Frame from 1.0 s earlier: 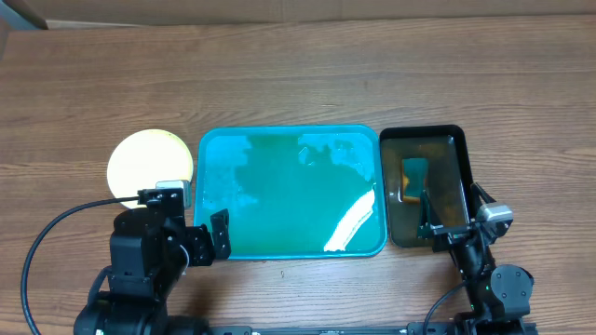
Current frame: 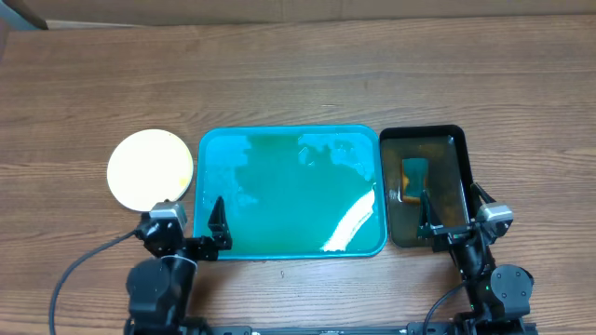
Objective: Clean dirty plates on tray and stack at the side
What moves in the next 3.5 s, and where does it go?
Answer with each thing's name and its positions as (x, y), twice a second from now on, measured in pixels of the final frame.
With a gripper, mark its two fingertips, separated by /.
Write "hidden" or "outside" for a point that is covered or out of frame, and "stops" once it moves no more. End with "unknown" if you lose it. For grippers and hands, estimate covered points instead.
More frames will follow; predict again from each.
robot's left gripper: (168, 202)/(217, 199) (167, 188)/(220, 191) (177, 197)/(226, 200) stops

